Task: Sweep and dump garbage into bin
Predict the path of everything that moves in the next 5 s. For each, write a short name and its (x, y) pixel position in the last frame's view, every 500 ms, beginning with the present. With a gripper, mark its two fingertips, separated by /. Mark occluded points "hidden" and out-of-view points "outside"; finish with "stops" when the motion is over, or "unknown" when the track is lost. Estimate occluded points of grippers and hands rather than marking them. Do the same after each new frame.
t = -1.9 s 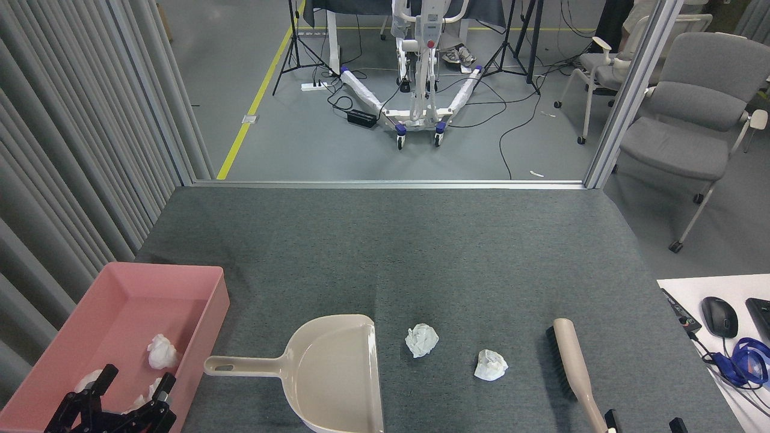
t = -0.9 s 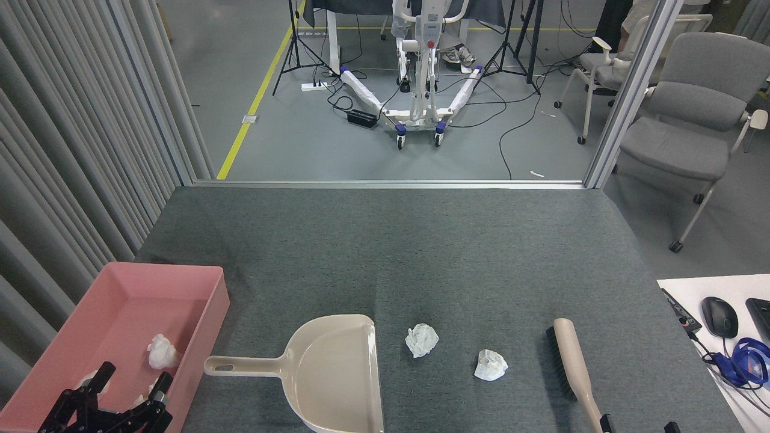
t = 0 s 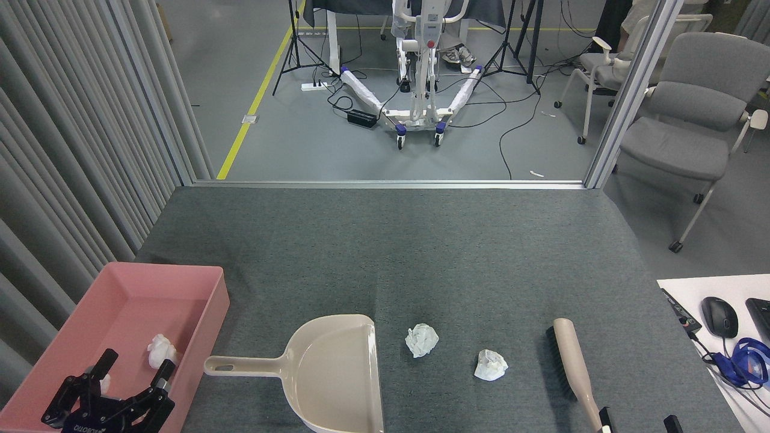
robot's left gripper: (111, 349)/(164, 357) (139, 343)/(188, 354) (152, 346)/(200, 359) (159, 345)/(206, 356) (164, 342)/(210, 351) (170, 343)/(217, 354) (173, 340)/(220, 351) (167, 342)/(216, 352) (166, 343)/(214, 351) (196, 360)/(235, 367) (227, 378)/(258, 376)
robot's right gripper: (669, 415)/(609, 408) (672, 413)/(612, 406) (675, 416)/(614, 408) (675, 419)/(614, 410) (673, 420)/(613, 411) (670, 421)/(610, 412) (668, 421)/(608, 412) (667, 422)/(607, 412) (667, 421)/(607, 412) (665, 426)/(606, 416) outside/(580, 425)

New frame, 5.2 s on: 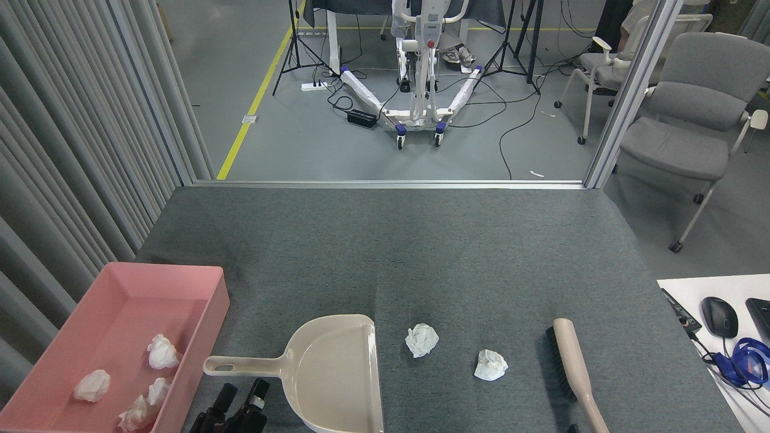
beige hand brush: (576, 374) (575, 374) (551, 372) (543, 371) (530, 372) (500, 368) (438, 364) (367, 370) (371, 354) (461, 354) (387, 384)
crumpled white paper ball: (421, 340) (421, 340) (421, 340) (421, 340) (421, 340) (420, 341) (397, 347) (326, 372) (315, 380) stops
crumpled white paper ball: (490, 366) (490, 366) (490, 366) (490, 366) (488, 365) (473, 366) (416, 377) (362, 386) (366, 382) (367, 383) (358, 389)
robot's left gripper: (230, 383)/(257, 377) (228, 386)/(248, 371) (235, 379)/(251, 360) (235, 376)/(250, 356) (231, 368)/(244, 350) (228, 368)/(240, 351) (231, 365)/(238, 353) (233, 360)/(237, 354) (235, 359)/(238, 354) (236, 356)/(239, 352) (230, 354)/(234, 350)
robot's right gripper: outside/(576, 426) (601, 423)/(576, 419) (575, 417)/(575, 417) (566, 417)/(566, 417) (561, 417)/(561, 417) (526, 410)/(526, 410) (459, 401)/(459, 401) (383, 417)/(383, 417) (400, 385)/(400, 385) (484, 394)/(484, 394) (415, 427)/(415, 427)

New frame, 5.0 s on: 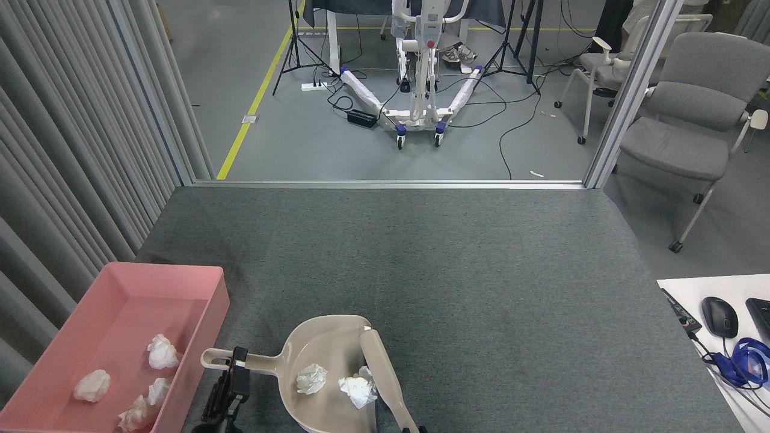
beige dustpan: (315, 372) (309, 370) (306, 369) (306, 362) (293, 344) (221, 310) (127, 297) (59, 308) (40, 316) (32, 304) (29, 280)
beige hand brush: (387, 384) (366, 370) (449, 344) (538, 351) (551, 359) (558, 359) (564, 357) (562, 357) (553, 361) (548, 361) (545, 360)
crumpled white paper ball: (310, 379) (304, 376) (302, 375) (303, 367) (288, 348) (221, 317) (133, 305) (70, 319) (52, 327) (90, 335) (169, 348)
crumpled white paper ball: (359, 388) (321, 405) (319, 403) (319, 397) (306, 378) (239, 345) (152, 330) (87, 344) (67, 355) (91, 364) (146, 374)
robot's left gripper: (230, 354)/(234, 350) (224, 347)/(228, 343) (220, 349)/(220, 348) (222, 338)/(222, 338) (204, 326)/(204, 326) (127, 291)/(127, 291) (9, 282)/(9, 282) outside outside outside outside
robot's right gripper: (415, 427)/(415, 427) (375, 417)/(375, 417) (487, 385)/(487, 385) (566, 396)/(566, 396) (574, 403)/(574, 403) (581, 404)/(581, 404) (583, 399)/(583, 399) (581, 400)/(581, 400) (573, 401)/(573, 401) (580, 407)/(557, 401) (584, 413)/(545, 403)

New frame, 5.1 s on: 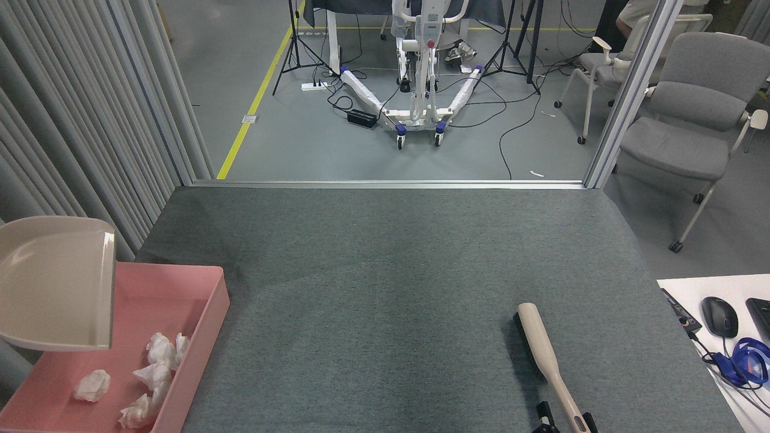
beige dustpan: (29, 277) (158, 266) (317, 331) (344, 357) (337, 356) (331, 359) (329, 364) stops
robot's left gripper: outside (46, 252)/(46, 252) (227, 295)/(227, 295) (263, 317)/(263, 317) (255, 325)/(255, 325) (250, 330)/(250, 330) (243, 353)/(252, 333) (244, 367)/(256, 339) (237, 387)/(250, 359) (225, 397)/(250, 374) (214, 354)/(259, 358)
robot's right gripper: (584, 413)/(545, 403) (587, 403)/(548, 394) (600, 399)/(559, 389) (626, 385)/(578, 377) (630, 382)/(573, 376) (629, 377)/(571, 372) (630, 378)/(572, 371) (627, 375)/(568, 369) (613, 373)/(554, 370) (607, 374)/(549, 371) (607, 376)/(549, 372)

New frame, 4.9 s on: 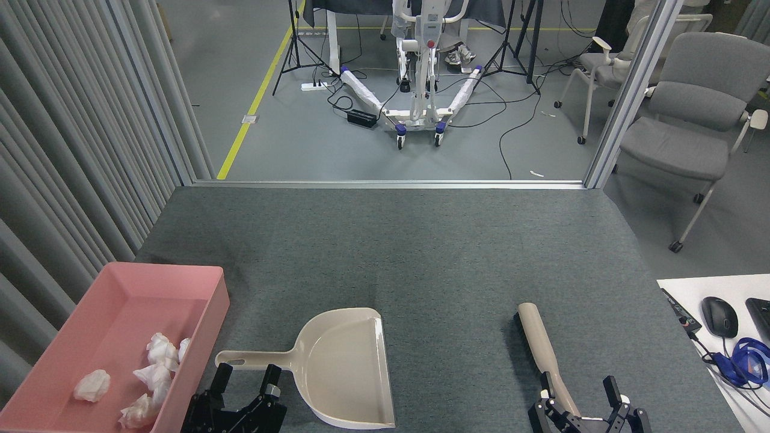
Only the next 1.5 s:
robot's left gripper: (222, 362)/(265, 361) (141, 325)/(190, 332) (160, 313)/(206, 321) (152, 307)/(199, 316)
robot's right gripper: (607, 375)/(549, 372) (606, 377)/(548, 372) (604, 376)/(546, 370) (607, 358)/(549, 351)

